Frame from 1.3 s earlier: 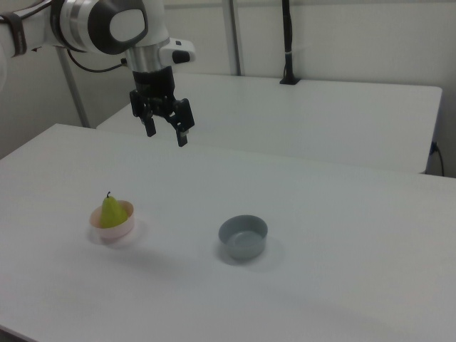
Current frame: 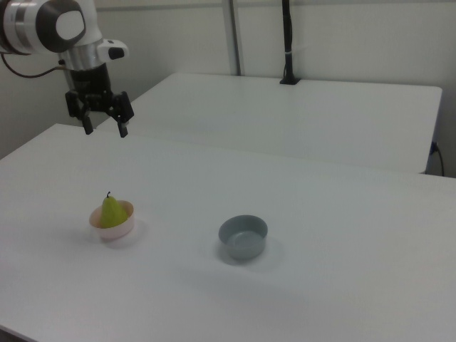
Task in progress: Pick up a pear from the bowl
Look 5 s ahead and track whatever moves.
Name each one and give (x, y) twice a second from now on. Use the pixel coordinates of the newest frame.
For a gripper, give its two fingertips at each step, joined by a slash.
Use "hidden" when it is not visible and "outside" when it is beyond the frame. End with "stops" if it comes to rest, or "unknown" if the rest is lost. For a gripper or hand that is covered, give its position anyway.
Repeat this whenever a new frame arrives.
green pear: (113, 214) (113, 214) (113, 214) (112, 214) (111, 213) (112, 205) (105, 159) (138, 148) (157, 166) (172, 189) (184, 207)
gripper: (125, 136)/(93, 134) (127, 158)/(94, 159) (124, 196)/(92, 200) (126, 209)/(95, 214) (122, 215)/(100, 221) (123, 211)/(101, 217) (114, 161)/(91, 165) (145, 149)/(121, 152) (185, 165)/(162, 167) (192, 188)/(170, 190) (193, 210)/(172, 212)

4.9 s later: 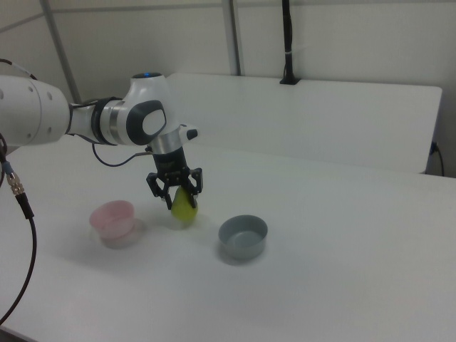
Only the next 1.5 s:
gripper: (194, 207)/(173, 209) (196, 208)/(167, 211) (188, 168)/(157, 167) (173, 157)/(143, 152)

